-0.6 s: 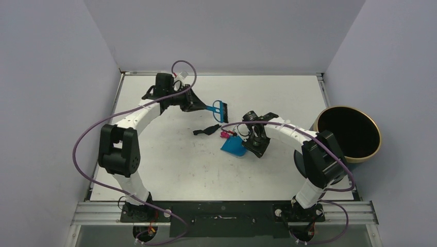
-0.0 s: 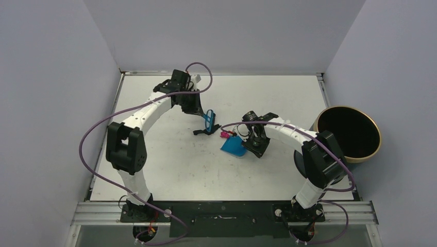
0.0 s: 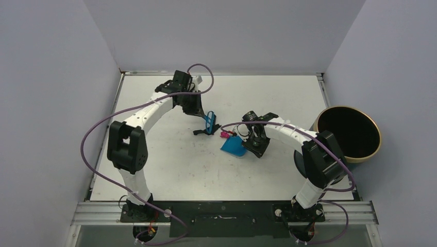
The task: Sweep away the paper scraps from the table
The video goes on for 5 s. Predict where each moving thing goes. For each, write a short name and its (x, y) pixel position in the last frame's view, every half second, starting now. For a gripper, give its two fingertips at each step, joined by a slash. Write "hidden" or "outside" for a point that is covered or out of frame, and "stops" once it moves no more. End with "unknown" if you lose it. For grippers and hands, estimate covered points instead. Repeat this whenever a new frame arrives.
blue hand brush: (208, 121) (207, 123) (205, 125) (205, 127) (221, 131) (217, 128) (214, 127) (212, 126) (206, 123) (202, 120) (203, 120)
blue dustpan: (238, 147) (238, 147) (238, 148) (238, 148) (238, 148) (237, 149) (236, 149) (235, 147) (237, 144) (249, 117) (278, 97)
black paper scrap: (206, 130) (213, 134) (220, 137) (226, 141) (233, 143) (231, 143) (230, 142) (229, 141) (229, 136) (240, 109) (269, 93)
pink paper scrap: (225, 135) (230, 136) (234, 138) (238, 139) (241, 141) (242, 143) (241, 143) (241, 142) (244, 139) (258, 114) (287, 97)
robot's left gripper: (203, 115)/(204, 115) (222, 121)/(222, 121) (199, 111)/(199, 111) (201, 121)/(202, 121) (216, 124)/(216, 124) (211, 122)/(212, 122) (209, 122)/(210, 122) (207, 120)/(208, 121) (200, 117)/(201, 117) (197, 115)/(197, 115) (197, 115)/(198, 115)
robot's right gripper: (258, 157)/(259, 154) (257, 157)/(259, 155) (259, 158)/(260, 155) (259, 158)/(261, 155) (259, 158)/(260, 156) (258, 160)/(259, 158) (255, 160)/(257, 158) (256, 160)/(257, 157) (257, 159)/(258, 157) (268, 135)/(270, 133) (293, 117)/(295, 115)

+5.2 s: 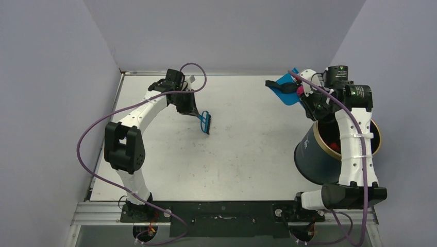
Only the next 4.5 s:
blue hand brush: (203, 120) (204, 121) (205, 121) (205, 121) (207, 119) (207, 121) (205, 124) (204, 127) (202, 135) (202, 136)
blue dustpan: (290, 89) (329, 88) (368, 110) (387, 117) (354, 79) (316, 88) (279, 114) (242, 140) stops
black paper scrap: (281, 86) (312, 87) hidden hidden hidden hidden hidden hidden hidden hidden
robot's left gripper: (198, 115)/(198, 115) (198, 115)/(199, 115) (199, 115)/(199, 115) (199, 115)/(199, 115) (201, 114)/(201, 114) (200, 108)/(200, 108) (193, 124)/(193, 124) (195, 127)/(196, 127) (189, 138)/(196, 133) (167, 120)/(185, 118)
robot's right gripper: (307, 116)/(310, 114) (342, 121)/(346, 119) (383, 142)/(387, 139) (404, 133)/(406, 129) (384, 104)/(388, 101) (281, 109)/(283, 106) (264, 148)/(265, 146) (260, 153)/(261, 150) (255, 156)/(264, 143) (250, 120)/(266, 111)

